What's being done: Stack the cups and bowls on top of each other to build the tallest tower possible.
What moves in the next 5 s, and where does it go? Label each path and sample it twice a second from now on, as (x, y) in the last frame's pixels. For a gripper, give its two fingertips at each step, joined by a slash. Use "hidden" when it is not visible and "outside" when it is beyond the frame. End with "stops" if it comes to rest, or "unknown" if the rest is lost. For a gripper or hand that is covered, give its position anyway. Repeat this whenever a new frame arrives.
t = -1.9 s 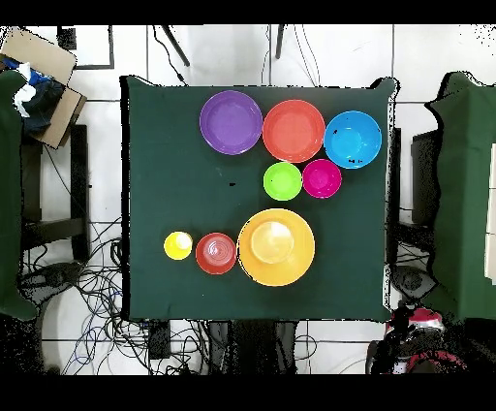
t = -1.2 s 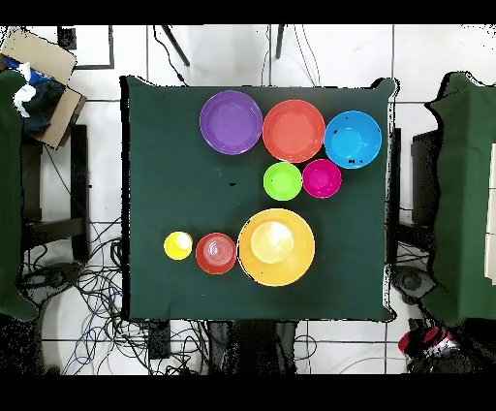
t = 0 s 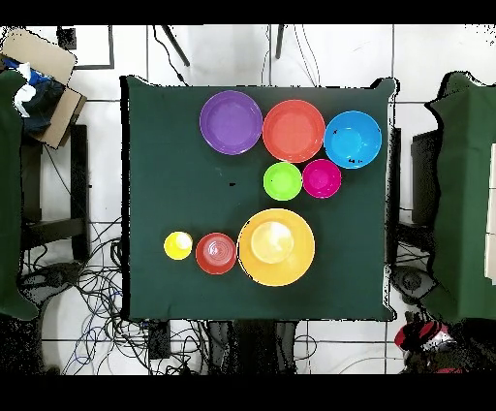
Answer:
gripper: (428, 313)/(444, 328) (424, 307)/(440, 322) (420, 290)/(436, 304) (415, 280)/(431, 292) (401, 269)/(418, 280) (401, 267)/(417, 278) (415, 271)/(431, 283) (425, 261)/(441, 272) (430, 240)/(446, 250) (424, 227)/(439, 237) (417, 219)/(432, 228)

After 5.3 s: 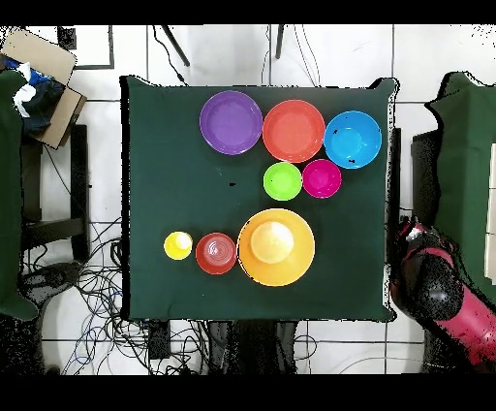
gripper: (414, 213)/(429, 221) (404, 201)/(419, 209) (392, 190)/(406, 198) (385, 179)/(398, 189) (365, 168)/(377, 179) (354, 160)/(366, 172) (355, 149)/(366, 162) (355, 128)/(364, 143) (317, 125)/(325, 142) (305, 127)/(311, 144) (313, 128)/(318, 146)

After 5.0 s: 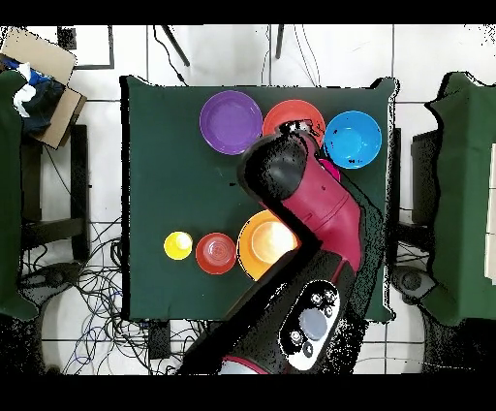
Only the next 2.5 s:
gripper: (312, 128)/(317, 145) (316, 124)/(322, 142) (340, 129)/(344, 147) (355, 126)/(358, 145) (354, 127)/(357, 146) (371, 156)/(373, 174)

